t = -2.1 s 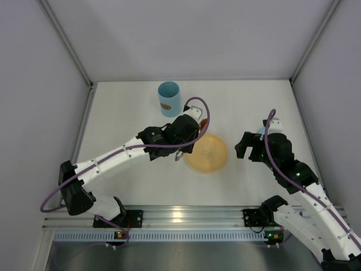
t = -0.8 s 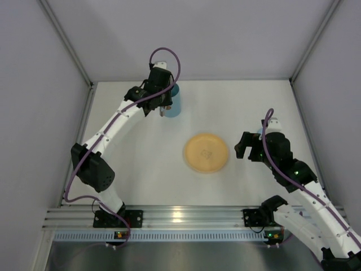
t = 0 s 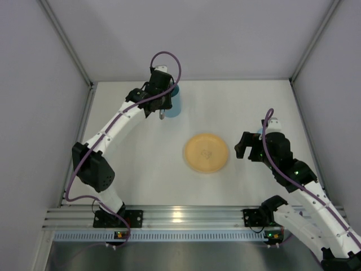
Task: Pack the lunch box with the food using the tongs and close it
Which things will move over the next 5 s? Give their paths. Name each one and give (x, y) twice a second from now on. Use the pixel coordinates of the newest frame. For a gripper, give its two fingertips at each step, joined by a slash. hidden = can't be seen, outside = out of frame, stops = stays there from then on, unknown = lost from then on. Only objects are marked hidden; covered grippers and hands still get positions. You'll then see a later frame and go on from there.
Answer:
metal tongs: (166, 103) (166, 104) (167, 102) (168, 100) (167, 107) (146, 117) (131, 119) (133, 129) (137, 137) stops
robot's left gripper: (161, 104)/(168, 103) (161, 105)/(168, 105) (161, 105)/(169, 105) (161, 100)/(169, 100) (171, 113)/(180, 115) (142, 123)/(152, 121) (128, 129)/(137, 124) (133, 144)/(143, 138) (134, 146)/(146, 138) (132, 142)/(146, 133) (155, 139)/(173, 139)
robot's right gripper: (236, 146)/(256, 147) (236, 146)/(256, 147) (236, 145)/(257, 146) (236, 145)/(257, 146) (236, 145)/(257, 146) (236, 145)/(257, 146) (234, 145)/(255, 146) (234, 144)/(255, 145) (233, 144)/(254, 146) (235, 141)/(256, 144) (266, 132)/(284, 142)

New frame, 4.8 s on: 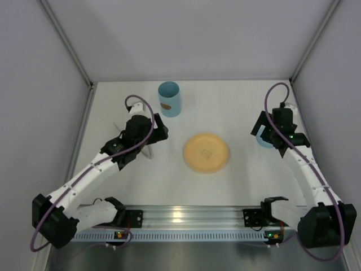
round blue lid with brown handle: (268, 138) (268, 138) (268, 138) (268, 138) (266, 136) (255, 122) (211, 83) (185, 82) (167, 85) stops
robot's left gripper: (149, 133)/(166, 129) (149, 143)/(167, 145) (142, 147)/(160, 151) (140, 150)/(158, 154) (140, 151)/(158, 155) (138, 150)/(157, 154) (133, 150)/(153, 152) stops
robot's right gripper: (255, 131)/(275, 139) (266, 129)/(280, 138) (268, 130)/(275, 135) (265, 134)/(272, 139) (267, 135)/(270, 137) (259, 122)/(262, 124) (209, 80)/(212, 80) (181, 81)/(184, 81) (167, 86)/(170, 86) stops

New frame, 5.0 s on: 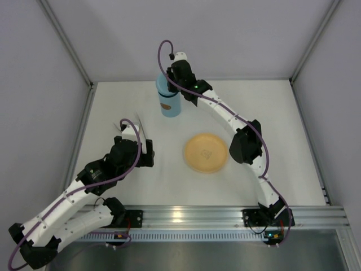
blue cylindrical lunch box: (169, 99) (169, 100) (169, 101) (169, 102) (171, 103) (172, 106) stops
round blue lid with brown handle: (168, 84) (168, 85) (168, 87) (169, 88) (170, 90) (170, 93) (171, 92) (171, 93) (171, 91) (171, 92) (171, 94)
robot's right gripper: (168, 85)/(171, 85) (167, 86)/(170, 85) (168, 90)/(170, 89) (169, 92)/(171, 92) (171, 96)/(174, 95) (172, 97)/(175, 96) (172, 95)/(175, 94) (173, 96)/(176, 95) (172, 94)/(175, 92) (173, 95)/(175, 94) (172, 96)/(175, 95)

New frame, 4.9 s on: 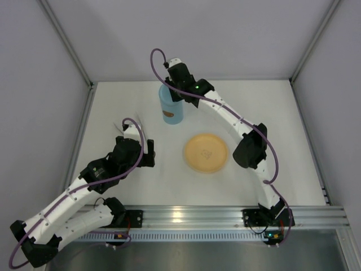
robot's left gripper: (134, 151)/(154, 153) (134, 151)/(154, 153) (134, 151)/(154, 153) (134, 151)/(154, 153) (134, 151)/(154, 153) (134, 151)/(154, 153) (139, 148)/(159, 150) (147, 136)/(167, 136) (153, 114)/(171, 110) (166, 98)/(178, 94) (168, 93)/(178, 89)
robot's right gripper: (172, 96)/(175, 95) (172, 99)/(175, 98) (171, 99)/(174, 97) (168, 95)/(174, 93) (168, 96)/(175, 93) (168, 94)/(174, 91) (167, 93)/(174, 90) (169, 88)/(180, 84) (204, 89)/(216, 88) (224, 106)/(236, 107) (230, 115)/(242, 115)

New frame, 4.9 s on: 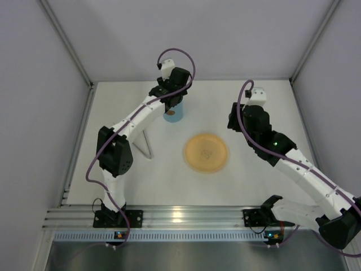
round blue lid with brown handle: hidden hidden hidden hidden hidden hidden (166, 76) hidden hidden hidden (160, 86)
robot's left gripper: (169, 92)/(178, 89) (168, 95)/(177, 91) (168, 97)/(176, 93) (169, 95)/(175, 93) (169, 92)/(172, 91) (166, 87)/(171, 85) (168, 89)/(172, 87) (161, 90)/(167, 88) (142, 70)/(152, 63) (159, 71)/(171, 66) (148, 76)/(158, 70)
robot's right gripper: (230, 115)/(242, 115) (229, 118)/(240, 118) (229, 119)/(240, 119) (230, 120)/(241, 120) (230, 120)/(240, 120) (230, 120)/(240, 120) (230, 120)/(240, 120) (230, 120)/(240, 120) (227, 120)/(237, 120) (224, 122)/(234, 121) (221, 124)/(231, 123)

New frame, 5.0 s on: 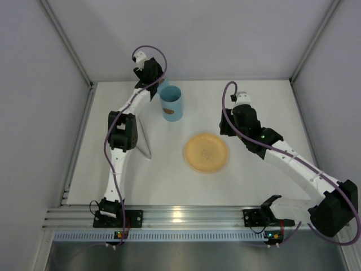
blue cylindrical lunch box: (171, 104) (171, 104) (171, 104) (171, 104) (171, 104) (171, 104) (171, 104) (171, 104) (171, 104) (172, 104) (178, 107)
round blue lid with brown handle: (160, 86) (160, 87) (160, 88) (160, 87) (160, 87) (161, 87) (161, 86) (161, 86) (163, 87) (167, 88) hidden
robot's left gripper: (147, 76)/(157, 70) (150, 79)/(160, 74) (151, 81)/(161, 76) (151, 81)/(160, 76) (152, 84)/(160, 80) (154, 83)/(158, 81) (155, 83)/(158, 82) (157, 84)/(157, 84) (156, 86)/(159, 85) (156, 89)/(164, 87) (161, 88)/(168, 87)
robot's right gripper: (221, 124)/(231, 123) (218, 126)/(228, 125) (217, 127)/(226, 126) (216, 127)/(226, 126) (216, 128)/(225, 127) (216, 128)/(224, 128) (216, 130)/(223, 130) stops

